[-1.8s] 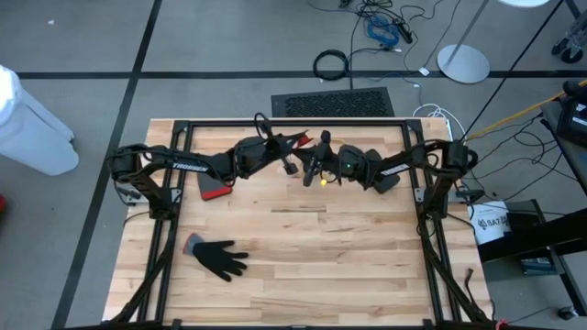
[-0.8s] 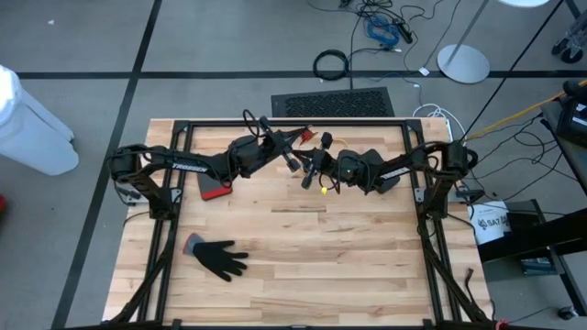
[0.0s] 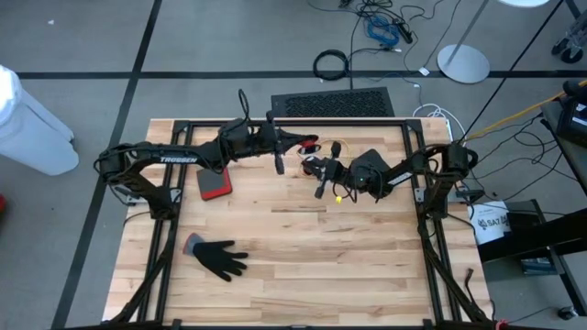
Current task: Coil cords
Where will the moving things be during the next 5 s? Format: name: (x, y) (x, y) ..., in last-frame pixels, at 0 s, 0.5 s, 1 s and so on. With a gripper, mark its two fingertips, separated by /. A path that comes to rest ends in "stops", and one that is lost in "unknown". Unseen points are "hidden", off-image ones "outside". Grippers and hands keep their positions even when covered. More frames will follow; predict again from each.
black spool of red wire: (309, 147) (299, 153) (288, 160) (288, 158) (293, 150) (298, 139) (299, 126) (300, 124) stops
robot's left gripper: (305, 137)/(305, 137) (300, 144)/(300, 144) (288, 156)/(288, 156) (289, 155)/(289, 155) (295, 143)/(295, 143) (299, 131)/(299, 131) (295, 121)/(295, 121) (294, 114)/(294, 114) stops
robot's right gripper: (302, 162)/(302, 161) (304, 165)/(304, 165) (305, 166)/(305, 166) (302, 165)/(302, 165) (297, 159)/(297, 159) (295, 152)/(296, 152) (297, 150)/(297, 150) (294, 170)/(294, 169) (304, 168)/(305, 166) (307, 161)/(312, 153) (307, 159)/(310, 151)

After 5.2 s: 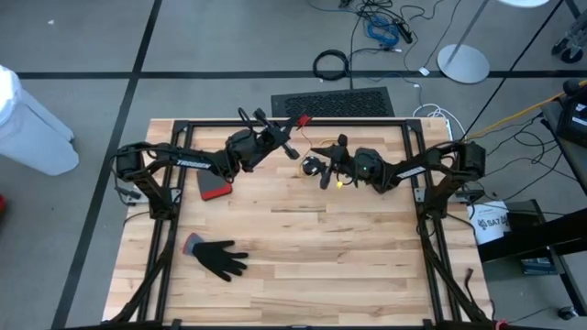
black spool of red wire: (303, 121) (303, 122) (303, 122) (303, 123) (301, 137) (298, 149) (290, 151) (283, 153) (292, 143) (301, 133) (302, 129)
robot's left gripper: (297, 115)/(297, 115) (298, 116)/(298, 116) (298, 117)/(298, 117) (298, 117)/(298, 117) (302, 124)/(302, 124) (294, 144)/(294, 144) (281, 149)/(281, 149) (283, 146)/(283, 146) (294, 136)/(294, 136) (298, 127)/(298, 127) (299, 124)/(299, 124)
robot's right gripper: (307, 157)/(311, 149) (301, 155)/(303, 151) (299, 154)/(300, 154) (283, 156)/(283, 156) (286, 148)/(286, 148) (294, 148)/(294, 148) (292, 153)/(292, 153) (289, 155)/(289, 155) (285, 155)/(285, 155) (285, 151)/(285, 151) (287, 145)/(287, 145)

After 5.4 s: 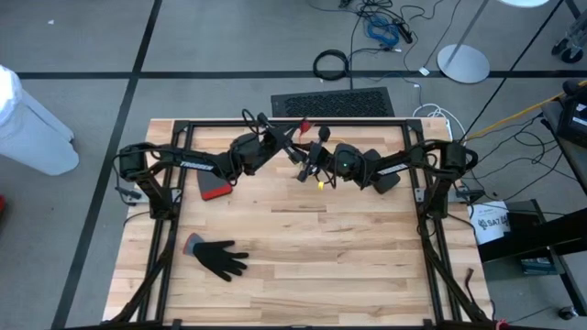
black spool of red wire: (304, 126) (307, 128) (310, 129) (313, 131) (313, 139) (314, 147) (313, 150) stops
robot's left gripper: (299, 121)/(299, 121) (303, 124)/(303, 124) (303, 122)/(303, 122) (309, 131)/(309, 131) (311, 140)/(311, 140) (311, 142)/(311, 142) stops
robot's right gripper: (289, 143)/(289, 143) (292, 142)/(292, 142) (291, 145)/(291, 145) (296, 147)/(296, 147) (311, 149)/(311, 149) (308, 156)/(308, 156) (306, 161)/(307, 159) (311, 164)/(312, 161) (309, 165)/(310, 163) (305, 175)/(306, 168) (300, 170)/(301, 164)

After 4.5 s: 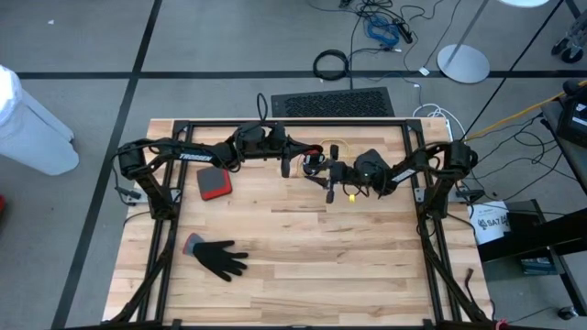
black spool of red wire: (313, 155) (314, 153) (316, 152) (316, 153) (316, 154) (316, 152) (315, 151) (314, 159) (309, 160) (303, 157) (298, 152)
robot's left gripper: (310, 147)/(310, 147) (311, 145)/(311, 145) (312, 144)/(312, 144) (312, 145)/(312, 145) (313, 146)/(313, 146) (313, 145)/(313, 145) (313, 146)/(313, 146) (313, 152)/(313, 152) (309, 150)/(309, 150) (301, 152)/(301, 152) (298, 147)/(298, 147)
robot's right gripper: (305, 175)/(306, 168) (300, 170)/(301, 164) (295, 170)/(296, 163) (293, 170)/(293, 166) (296, 177)/(296, 173) (292, 175)/(292, 170) (292, 168)/(292, 168) (302, 164)/(302, 164) (313, 164)/(313, 164) (319, 160)/(319, 160) (306, 158)/(306, 158)

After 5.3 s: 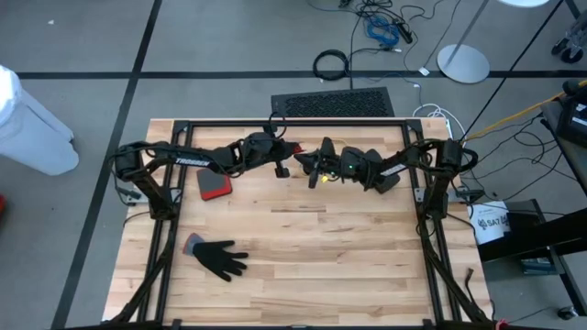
black spool of red wire: (294, 149) (286, 150) stops
robot's left gripper: (296, 144)/(296, 144) (291, 145)/(291, 145) (291, 150)/(291, 152) (289, 152)/(290, 159) (286, 154)/(287, 161) (289, 155)/(290, 163) (281, 159)/(282, 168) (259, 155)/(260, 166) (233, 159)/(235, 169) (219, 163)/(221, 172) (223, 164)/(224, 173)
robot's right gripper: (295, 155)/(295, 155) (295, 159)/(295, 159) (298, 164)/(298, 164) (301, 169)/(301, 169) (302, 172)/(302, 172) (309, 169)/(309, 169) (331, 173)/(331, 172) (360, 162)/(360, 154) (373, 165)/(374, 156) (383, 169)/(383, 160) (393, 174)/(393, 165)

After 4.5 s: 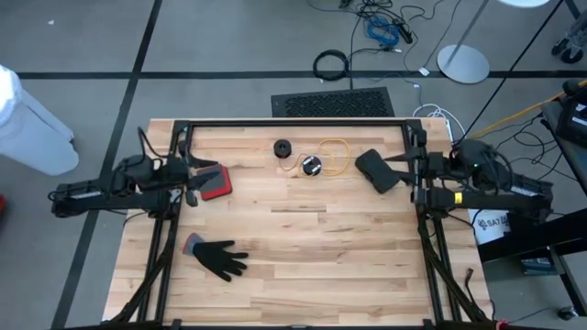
robot's right gripper: (383, 169)/(383, 160) (393, 174)/(393, 165) (385, 176)/(386, 167) (379, 174)/(380, 166) (387, 174)/(388, 165) (379, 172)/(381, 164) stops

